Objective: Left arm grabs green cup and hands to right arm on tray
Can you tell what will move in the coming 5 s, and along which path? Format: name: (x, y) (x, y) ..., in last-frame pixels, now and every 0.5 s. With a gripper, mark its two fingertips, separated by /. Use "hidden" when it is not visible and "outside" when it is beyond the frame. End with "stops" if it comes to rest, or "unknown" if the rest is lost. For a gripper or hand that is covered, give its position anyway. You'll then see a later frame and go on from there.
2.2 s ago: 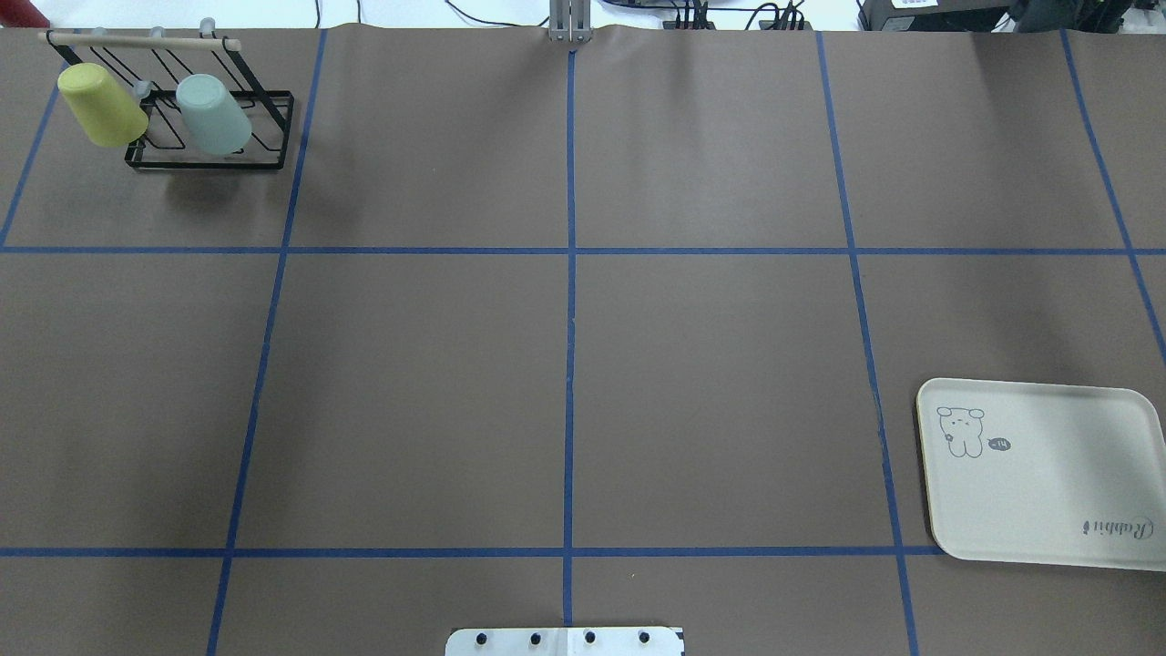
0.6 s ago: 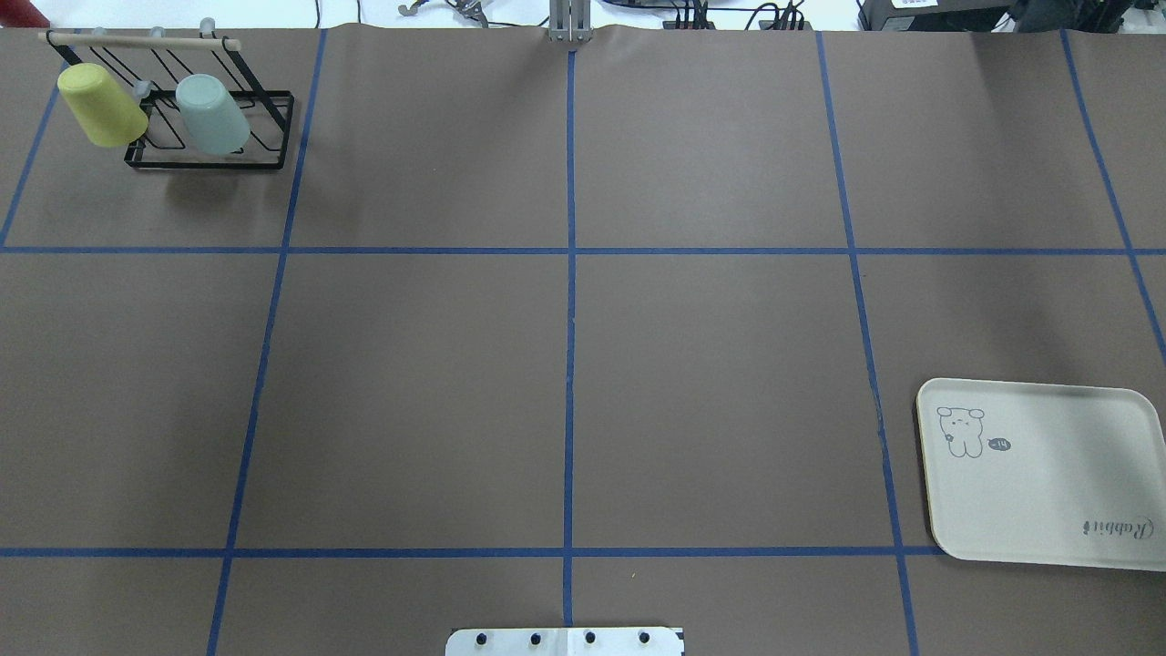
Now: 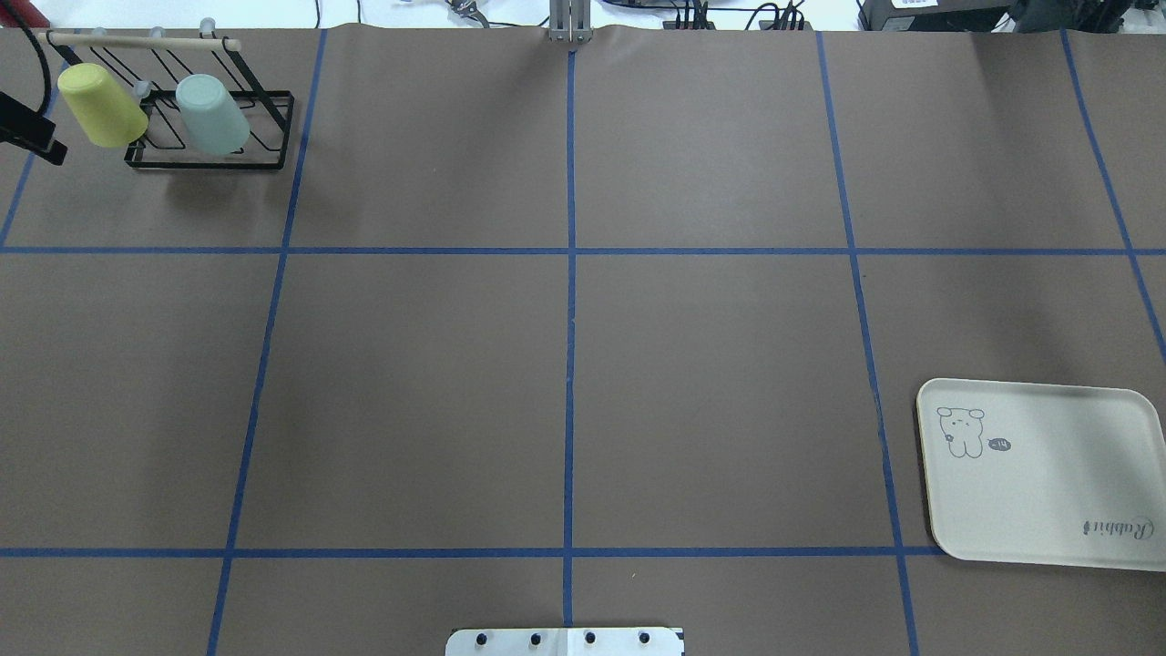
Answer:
pale green cup: (213, 115) (213, 115) (213, 115) (213, 115) (214, 115) (215, 115) (213, 115) (191, 92) (204, 78) (247, 77) (357, 97)
robot's left gripper: outside/(62, 158) (88, 110)/(164, 132) (149, 102)/(220, 123) (163, 100)/(232, 119) (171, 97)/(239, 115) (176, 96)/(242, 115) (183, 100)/(241, 116) (163, 79)/(213, 91) (137, 50)/(193, 60) (191, 64)/(249, 52) (334, 111)/(387, 76)
robot's right gripper: outside outside outside outside outside outside outside outside outside (1106, 253)/outside (954, 219)/(1012, 226)

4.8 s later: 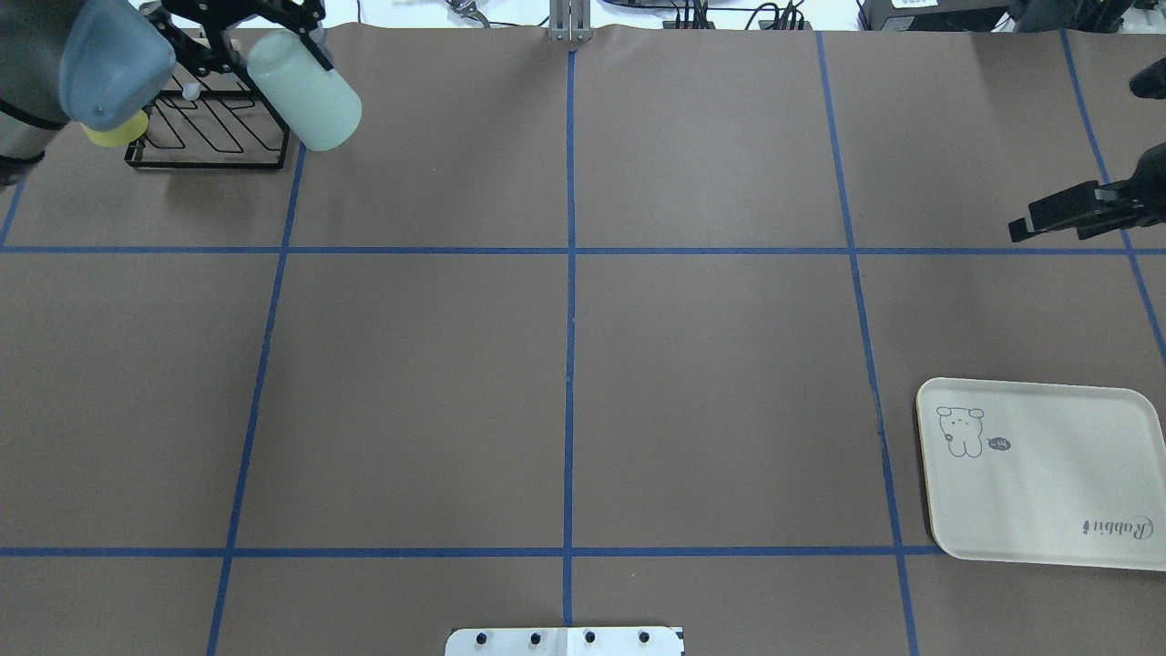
pale green cup: (304, 89) (437, 108) (521, 123) (547, 128) (571, 138) (597, 205) (627, 235) (642, 244) (649, 255) stops
robot's left gripper: (277, 96)/(332, 69) (414, 125)/(460, 78) (491, 144)/(529, 83) (518, 153)/(546, 81) (549, 177)/(566, 96) (571, 248)/(589, 165) (605, 271)/(620, 184) (619, 273)/(632, 186) (634, 290)/(646, 204) stops
robot's right gripper: (1011, 232)/(1072, 230) (878, 206)/(929, 228) (789, 200)/(826, 246) (745, 206)/(761, 265) (739, 217)/(720, 288) (747, 182)/(710, 262) (732, 185)/(693, 265) (718, 208)/(685, 274) (711, 217)/(682, 275) stops

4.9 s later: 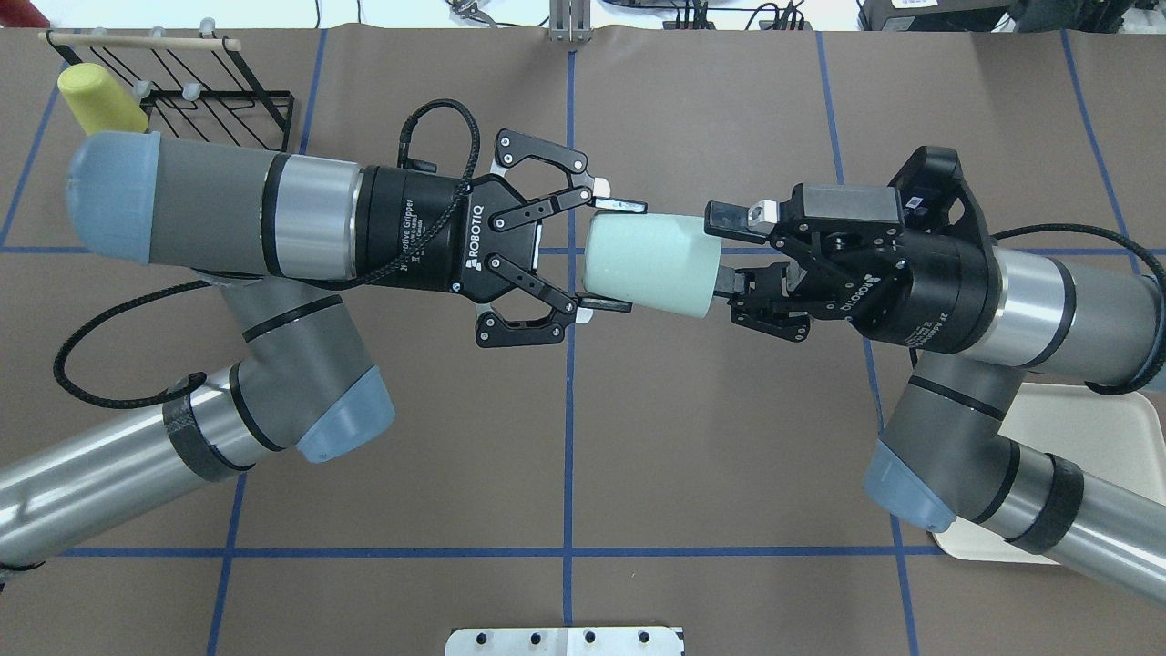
pale green cup: (652, 262) (656, 266) (660, 270) (689, 267) (764, 259) (868, 252) (971, 245) (1043, 219) (1084, 252) (1103, 340) (1101, 407)
robot's left gripper: (632, 297)/(645, 211) (632, 298)/(645, 213) (617, 313)/(636, 193) (561, 296)/(584, 175) (444, 220)/(467, 105) (368, 164)/(399, 62) (325, 146)/(361, 58) (309, 148)/(346, 66) (303, 151)/(339, 70) (301, 152)/(337, 73) (296, 160)/(333, 84)
robot's right gripper: (705, 219)/(680, 271) (687, 243)/(683, 252) (690, 246)/(688, 251) (712, 242)/(710, 245) (771, 249)/(770, 251) (874, 241)/(874, 242) (979, 222)/(980, 224) (1051, 191)/(1052, 193) (1080, 229)/(1082, 230) (1077, 330)/(1079, 330) (1082, 400)/(1085, 401)

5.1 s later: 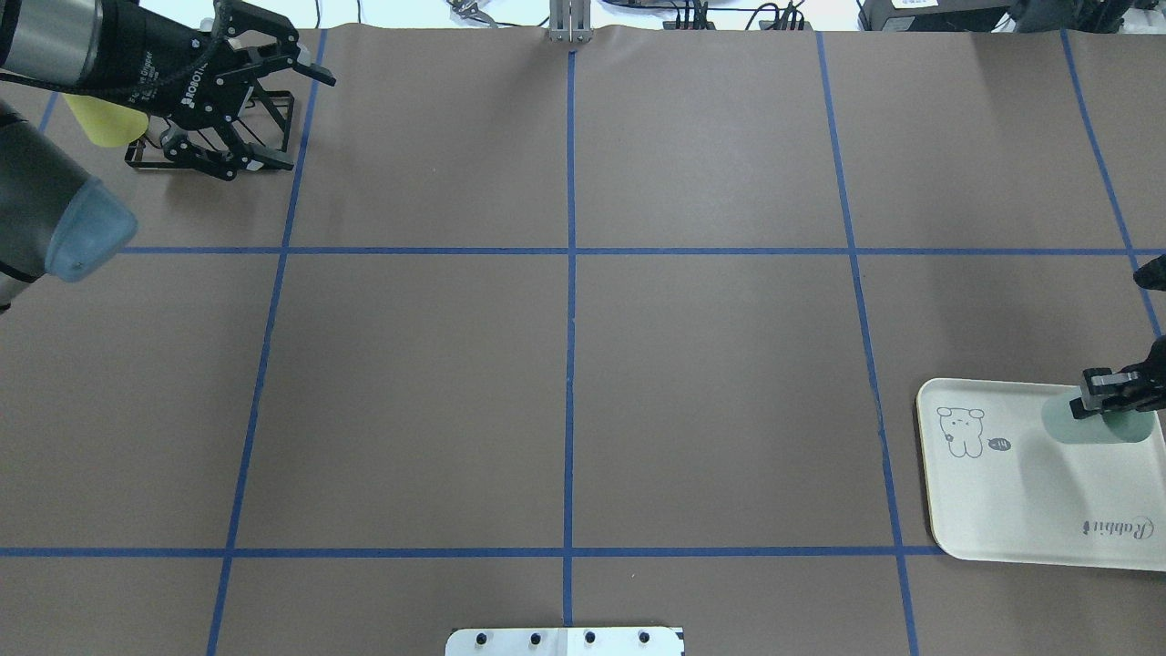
pale green cup: (1099, 417) (1085, 436) (1071, 442) (1060, 441) stops
robot's left gripper: (295, 160)/(332, 84) (295, 162)/(332, 85) (296, 162)/(334, 86) (290, 155)/(328, 79) (215, 125)/(260, 63) (79, 124)/(135, 89) outside outside outside outside outside
robot's right gripper: (1076, 408)/(1079, 408) (1059, 433)/(1062, 433) (1054, 439)/(1058, 439) (1046, 421)/(1104, 421) (1087, 367)/(1158, 370) (1130, 280)/outside (1159, 221)/outside outside outside outside outside

